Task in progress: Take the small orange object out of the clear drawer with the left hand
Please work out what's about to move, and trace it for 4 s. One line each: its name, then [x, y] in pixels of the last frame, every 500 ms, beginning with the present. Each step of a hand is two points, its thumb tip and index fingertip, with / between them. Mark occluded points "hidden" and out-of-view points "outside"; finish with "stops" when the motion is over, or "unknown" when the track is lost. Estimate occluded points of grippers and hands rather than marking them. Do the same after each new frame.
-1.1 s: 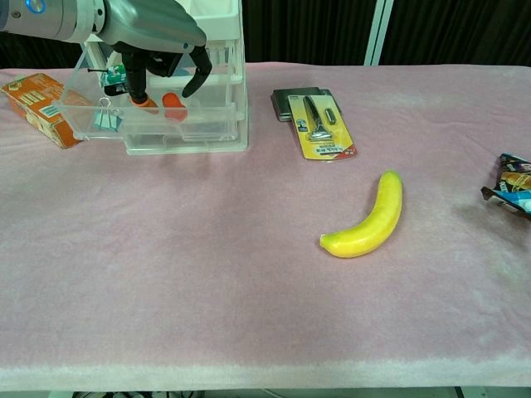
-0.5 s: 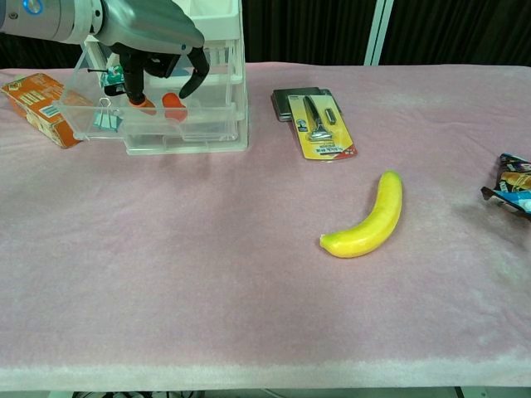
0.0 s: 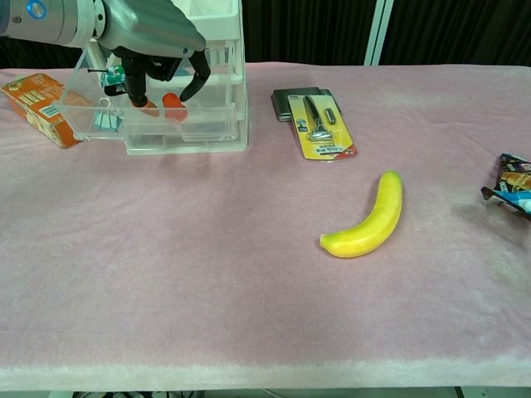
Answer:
small orange cup-shaped cap: [174, 107] [174, 110] [175, 98] [157, 63] [66, 85] [45, 199] [66, 233] [61, 239] [61, 239]
robot hand: [156, 114]/[183, 99] [159, 114]/[181, 104] [161, 101]/[182, 91] [143, 66]/[167, 54] [47, 86]/[78, 75] [27, 201]/[56, 187] [52, 237]/[72, 221] [34, 246]/[71, 218] [0, 149]/[44, 95]

